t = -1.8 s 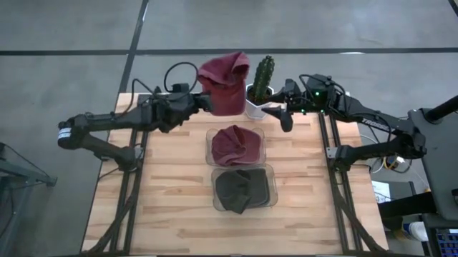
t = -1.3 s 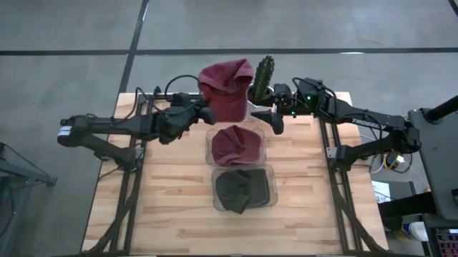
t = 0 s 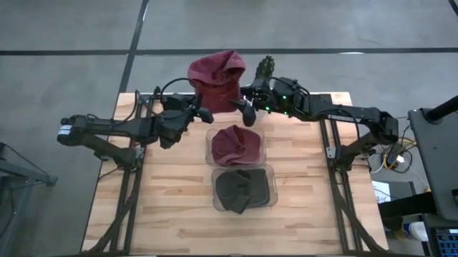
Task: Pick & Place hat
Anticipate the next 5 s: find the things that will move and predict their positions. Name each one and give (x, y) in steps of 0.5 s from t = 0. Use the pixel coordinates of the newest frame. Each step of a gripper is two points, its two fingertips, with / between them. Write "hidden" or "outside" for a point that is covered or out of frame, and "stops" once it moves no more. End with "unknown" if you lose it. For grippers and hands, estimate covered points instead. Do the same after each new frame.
maroon baseball cap: (217, 80) (219, 83) (223, 94) (230, 112) (234, 126) (236, 137) (237, 144) stops
robot's left gripper: (200, 92)/(201, 92) (202, 95)/(202, 95) (206, 101)/(208, 101) (200, 116)/(202, 117) (188, 119)/(190, 121) (185, 123)/(187, 124) (183, 119)/(185, 121) (183, 114)/(185, 115) (184, 119)/(186, 121) stops
robot's right gripper: (229, 101)/(234, 91) (232, 95)/(235, 90) (236, 92)/(236, 92) (253, 98)/(253, 98) (246, 123)/(246, 123) (250, 127)/(250, 127) (246, 131)/(246, 131) (241, 133)/(241, 133) (243, 134)/(243, 133) (250, 132)/(248, 125) (230, 125)/(230, 123)

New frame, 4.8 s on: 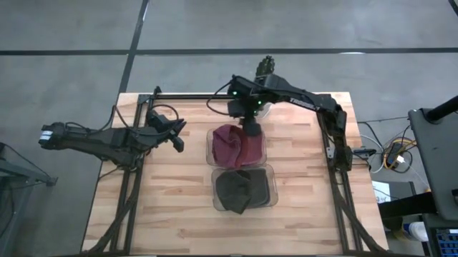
robot's left gripper: (184, 119)/(186, 121) (185, 121)/(187, 122) (185, 121)/(187, 123) (185, 121)/(187, 123) (185, 121)/(187, 123) (184, 121)/(186, 123) (178, 126)/(179, 129) (183, 136)/(183, 138) (181, 141)/(181, 143) (175, 142)/(175, 145) (179, 147)/(179, 149)
robot's right gripper: (241, 125)/(240, 119) (225, 129)/(225, 128) (228, 132)/(228, 132) (230, 136)/(230, 136) (228, 133)/(228, 133) (237, 128)/(237, 128) (271, 128)/(271, 128) (289, 134)/(289, 134) (295, 140)/(295, 140) (300, 142)/(300, 142) (290, 148)/(290, 148)

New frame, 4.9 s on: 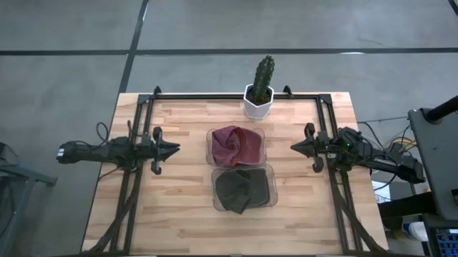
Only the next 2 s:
robot's right gripper: (291, 147)/(291, 147) (289, 136)/(289, 136) (289, 144)/(289, 144) stops

